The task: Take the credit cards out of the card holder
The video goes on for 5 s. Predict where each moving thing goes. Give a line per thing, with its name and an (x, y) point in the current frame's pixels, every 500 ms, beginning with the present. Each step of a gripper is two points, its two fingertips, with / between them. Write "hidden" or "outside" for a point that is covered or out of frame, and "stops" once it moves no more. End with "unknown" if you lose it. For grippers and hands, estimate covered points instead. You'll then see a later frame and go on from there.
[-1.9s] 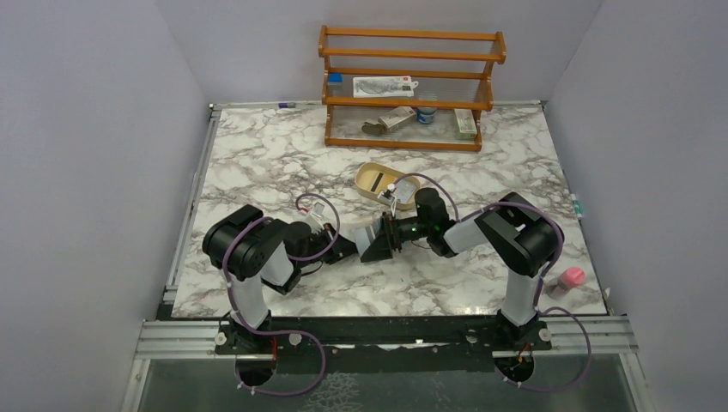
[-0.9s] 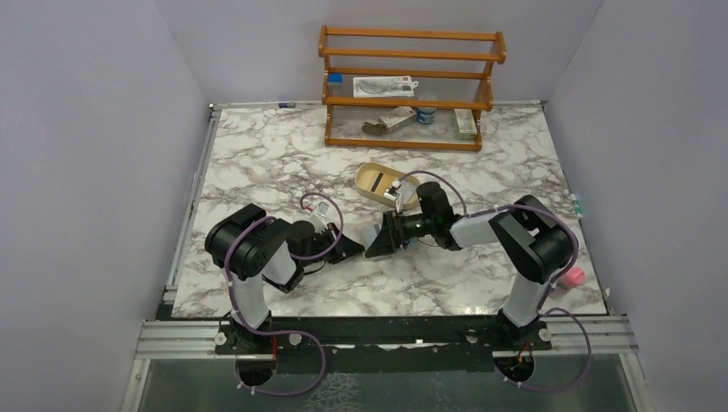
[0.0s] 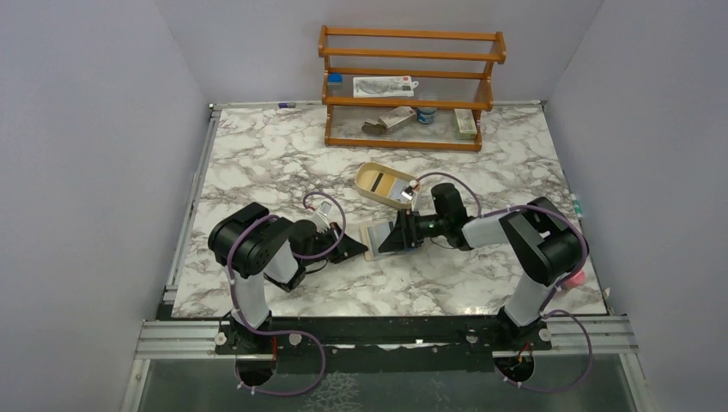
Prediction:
grey card with black stripe: (384, 236) (388, 236) (390, 236) (404, 222) (405, 190) (404, 185) (402, 188) (400, 192) hidden hidden hidden
robot's right gripper: (379, 249)/(388, 248) (388, 246)/(395, 245) (398, 245)/(399, 246) (411, 235)/(411, 235) (413, 188)/(413, 188) (410, 189)/(410, 189) (408, 196)/(408, 196) (403, 188)/(412, 198) (401, 164)/(416, 171) (364, 218)/(381, 214) (362, 234)/(379, 224)

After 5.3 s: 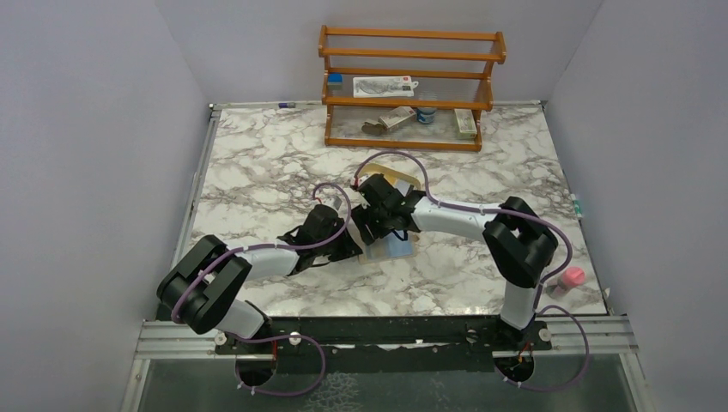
robot's right gripper: (364, 239)/(381, 228) (362, 241)/(379, 229) (367, 242)/(386, 231) (373, 245)/(393, 234) (400, 240)/(423, 231) (399, 218)/(425, 210) (363, 238)/(383, 231) (352, 234)/(373, 224) (361, 243)/(383, 233) stops

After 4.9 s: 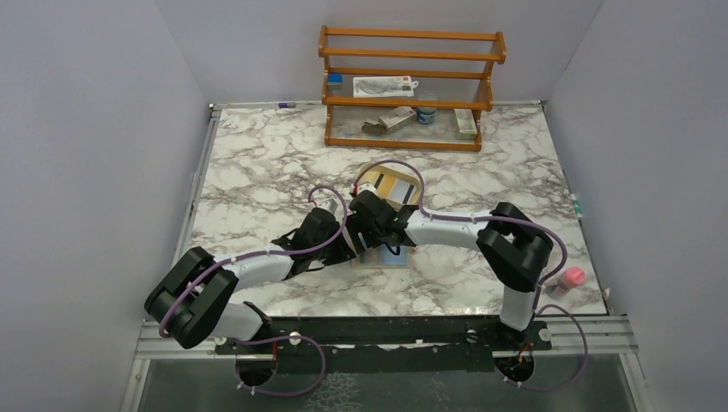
beige card holder with blue sleeves: (379, 250) (380, 261) (378, 268) (377, 269) (376, 267) (372, 264) (370, 259) stops
gold card: (367, 250) (369, 255) (368, 260) (367, 261) (366, 261) (362, 260) (359, 258) (358, 256) (358, 256) (356, 256) (352, 256)
robot's left gripper: (354, 254)/(354, 254) (354, 254)/(354, 254) (350, 253)/(350, 253) (347, 254)/(347, 254) (346, 255)/(346, 255) (341, 255)/(341, 255) (338, 253)/(338, 253) stops
robot's right gripper: (359, 244)/(382, 233) (365, 245)/(389, 234) (376, 244)/(400, 233) (389, 253)/(413, 239) (382, 241)/(407, 228) (355, 242)/(375, 236) (348, 243)/(366, 244) (355, 242)/(375, 247) (354, 241)/(372, 248) (351, 243)/(367, 251) (346, 244)/(360, 252)

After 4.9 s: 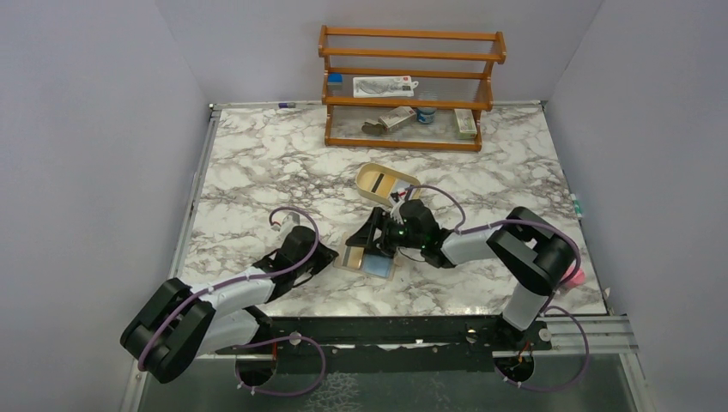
robot's right gripper: (347, 242)/(361, 250) (337, 248)/(350, 256) (329, 249)/(342, 257) (334, 249)/(347, 256) (345, 251)/(358, 258) (358, 257)/(358, 257) (356, 254)/(368, 258) (349, 248)/(357, 251) (354, 251)/(355, 251) (345, 248)/(354, 251) (349, 247)/(360, 249)

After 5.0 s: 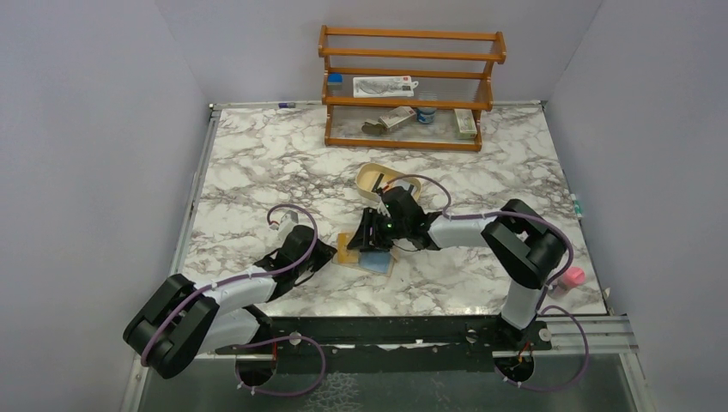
robot's right gripper: (349, 246)/(360, 249) (348, 234)/(365, 234) (342, 233)/(358, 233) (343, 234)/(358, 234) (344, 241)/(358, 241) (346, 250)/(359, 252) (350, 253)/(357, 255) (353, 255)/(357, 256) (354, 255)/(357, 256) (351, 246)/(353, 247) (348, 245)/(352, 247)

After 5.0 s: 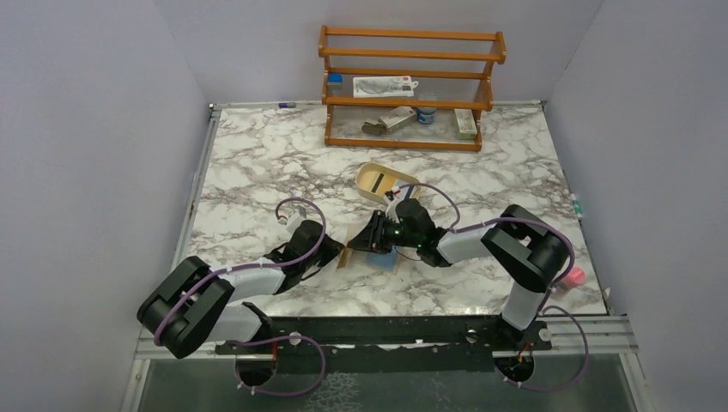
gold card: (345, 254) (349, 255) (361, 233) (374, 203) (377, 176) (384, 175) (384, 181) (377, 180) stops
robot's right gripper: (348, 245)/(352, 246) (348, 251)/(351, 252) (354, 255)/(354, 255) (373, 222)/(373, 222) (375, 173)/(375, 173) (384, 171)/(385, 171) (384, 177)/(384, 177) (372, 176)/(373, 176) (373, 168)/(385, 169) (377, 153)/(400, 152) (385, 160)/(408, 158)

